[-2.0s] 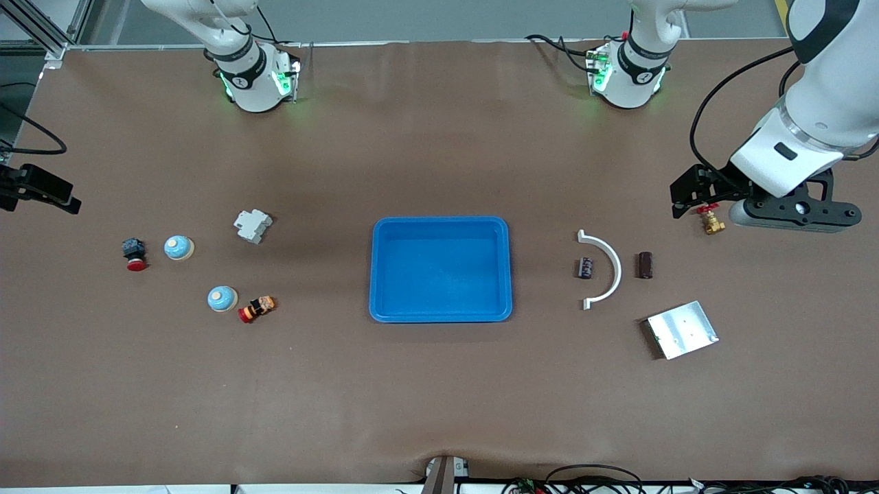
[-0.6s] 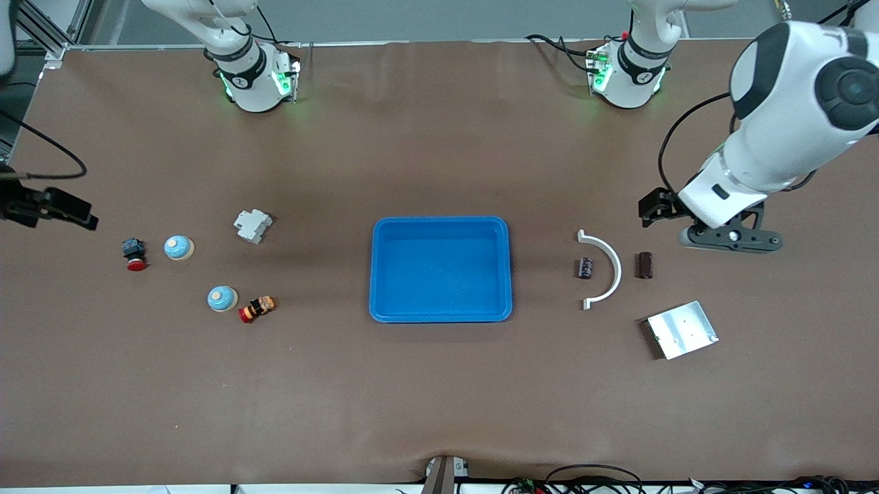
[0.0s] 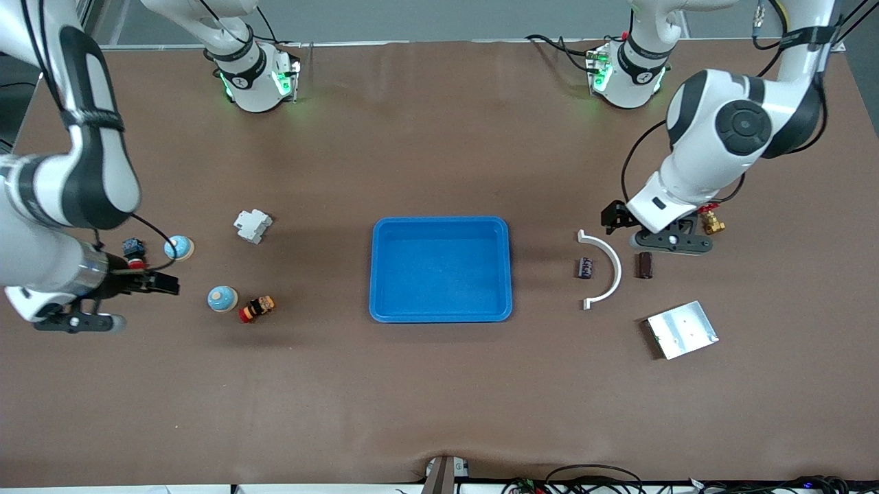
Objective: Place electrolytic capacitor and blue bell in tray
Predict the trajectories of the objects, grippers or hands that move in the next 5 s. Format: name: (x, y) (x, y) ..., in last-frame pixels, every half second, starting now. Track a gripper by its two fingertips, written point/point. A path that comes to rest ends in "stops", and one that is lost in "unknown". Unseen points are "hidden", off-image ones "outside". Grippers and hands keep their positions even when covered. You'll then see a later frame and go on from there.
blue bell: (221, 298) (221, 298) (221, 298) (221, 298) (222, 298) (228, 299) (263, 293) (336, 275) (385, 252) (401, 250) (402, 250)
small black electrolytic capacitor: (585, 268) (585, 268) (585, 268) (585, 268) (585, 268) (585, 269) (579, 271) (563, 273) (528, 259) (500, 245) (484, 248)
robot's left gripper: (609, 231)/(653, 235) (594, 237)/(634, 241) (575, 252)/(611, 256) (572, 257)/(607, 262) (570, 262)/(602, 266) (578, 267)/(591, 268) (577, 275)/(589, 273) (554, 278)/(561, 269) (521, 262)/(523, 249) (495, 247)/(496, 235) (480, 250)/(481, 238)
robot's right gripper: (133, 290)/(176, 291) (182, 304)/(220, 300) (202, 299)/(238, 294) (206, 300)/(240, 296) (209, 301)/(239, 297) (217, 301)/(242, 297) (255, 295)/(281, 293) (328, 271)/(354, 273) (371, 248)/(396, 251) (392, 245)/(416, 248) (394, 244)/(418, 247)

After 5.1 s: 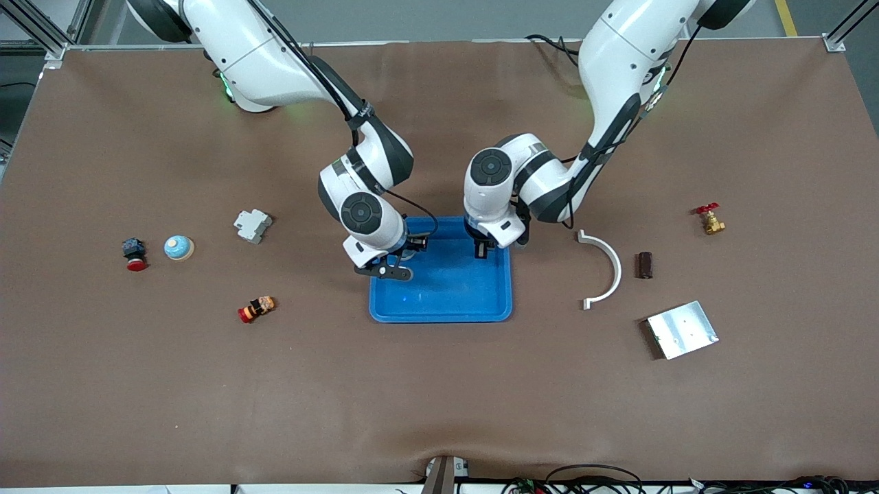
robot's left gripper: (479, 251)/(480, 240) (473, 252)/(474, 241) (474, 263)/(475, 237) (476, 271)/(484, 238) (472, 267)/(494, 238) (474, 263)/(509, 247) (497, 263)/(537, 256) (535, 259)/(578, 256) (581, 262)/(624, 262) (637, 272)/(680, 274) (638, 269)/(677, 272)
robot's right gripper: (394, 244)/(418, 247) (384, 245)/(418, 250) (364, 248)/(398, 256) (280, 258)/(317, 266) (178, 262)/(216, 271) (153, 264)/(190, 264) (149, 255)/(184, 255) (155, 251)/(189, 251) (160, 252)/(194, 252) stops

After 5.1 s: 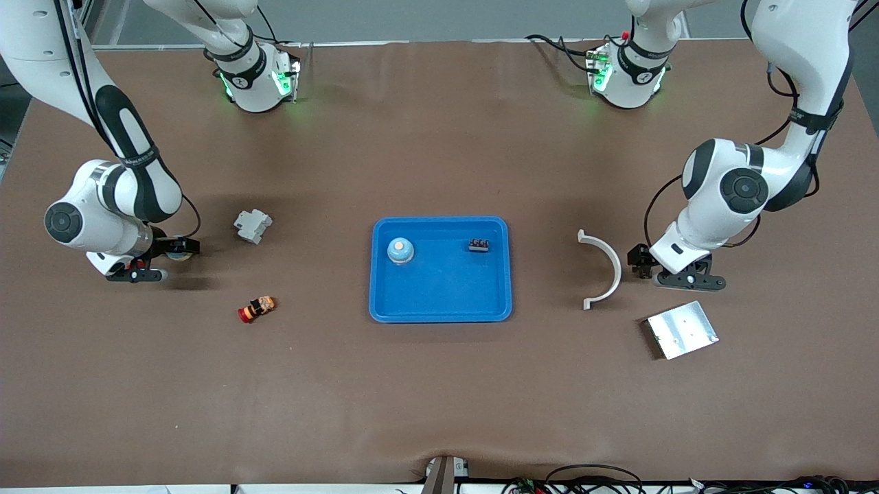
blue bell: (179, 247) (187, 256) (231, 265) (293, 272) (334, 274) (375, 276) (401, 277) stops
dark brown electrolytic capacitor: (644, 265) (644, 265) (644, 265) (644, 265) (644, 265) (644, 265) (642, 267) (635, 273) (628, 279) (587, 281) (544, 283)
robot's left gripper: (636, 269)/(675, 272) (628, 274)/(665, 277) (631, 275)/(667, 277) (639, 270)/(675, 273) (641, 267)/(677, 270) (636, 263)/(667, 265) (641, 265)/(652, 265) (646, 270)/(657, 268) (623, 282)/(631, 274) (569, 283)/(574, 272) (540, 283)/(542, 271)
robot's right gripper: (166, 250)/(196, 250) (171, 254)/(195, 252) (213, 268)/(237, 264) (293, 272)/(320, 274) (361, 274)/(386, 283) (391, 272)/(414, 281) (388, 272)/(413, 282) (382, 273)/(415, 287) (336, 281)/(373, 292) (215, 279)/(256, 290) (93, 257)/(136, 266)

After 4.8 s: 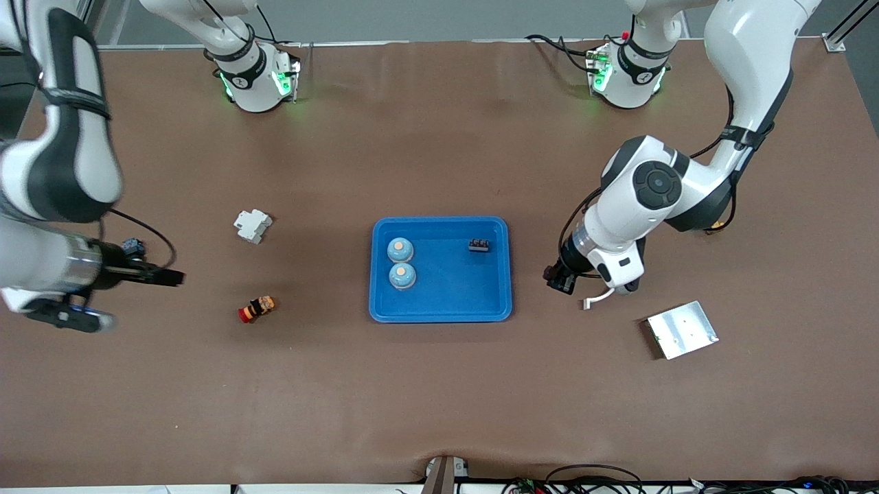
dark brown electrolytic capacitor: (559, 281) (524, 286) (493, 290) (482, 292) (476, 289) stops
robot's left gripper: (552, 285)/(555, 273) (516, 285)/(517, 273) (490, 286)/(491, 275) (481, 290)/(481, 278) (473, 290)/(473, 279) (471, 291)/(471, 280) (470, 301)/(471, 271) (474, 301)/(479, 265) (477, 305)/(488, 269) (484, 304)/(502, 268) (510, 294)/(538, 263)
robot's right gripper: (140, 269)/(182, 278) (50, 230)/(96, 240) (29, 209)/(80, 214) (39, 203)/(92, 207) (46, 200)/(102, 203) (45, 200)/(101, 203) (44, 199)/(100, 203) (44, 199)/(100, 203) (45, 200)/(100, 203) (48, 200)/(103, 203) (41, 197)/(96, 200)

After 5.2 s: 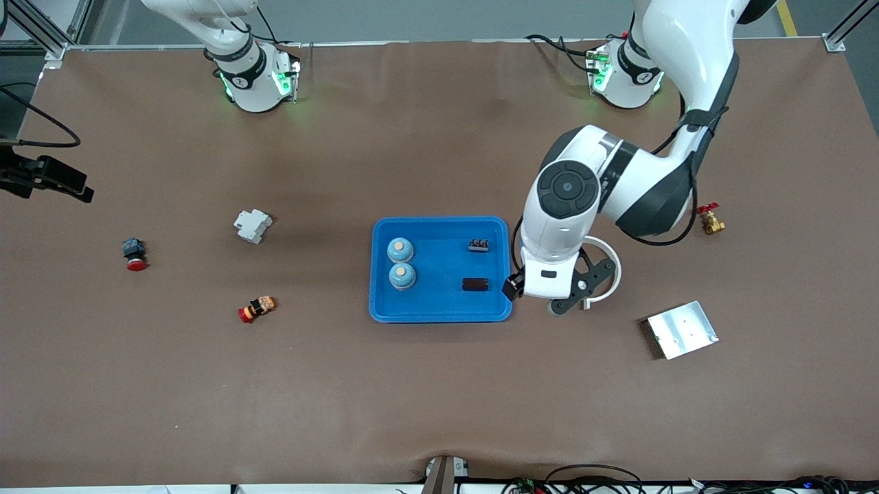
robot's left gripper: (518, 293)/(552, 265) (557, 299)/(601, 284) (604, 287)/(655, 289) (649, 295)/(703, 299) (669, 303)/(723, 307) (707, 305)/(762, 305) (726, 269)/(783, 272) (716, 257)/(772, 260) (717, 258)/(773, 261) (700, 257)/(754, 259) (682, 256)/(737, 258)

